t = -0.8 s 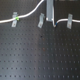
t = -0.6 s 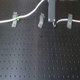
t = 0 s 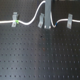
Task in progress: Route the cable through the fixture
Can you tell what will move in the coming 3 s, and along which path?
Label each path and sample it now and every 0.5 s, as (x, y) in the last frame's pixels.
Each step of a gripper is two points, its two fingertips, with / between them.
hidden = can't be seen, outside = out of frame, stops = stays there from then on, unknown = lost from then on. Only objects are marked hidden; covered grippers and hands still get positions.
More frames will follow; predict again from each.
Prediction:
white cable: (40, 17) (40, 19) (39, 19) (39, 19) (38, 19) (37, 19) (37, 20)
robot gripper: (48, 5)/(48, 3) (45, 8)/(45, 6) (44, 8)/(43, 7) (41, 9)/(41, 7) (38, 9)/(38, 8) (36, 10)/(37, 9) (35, 11)/(36, 10)

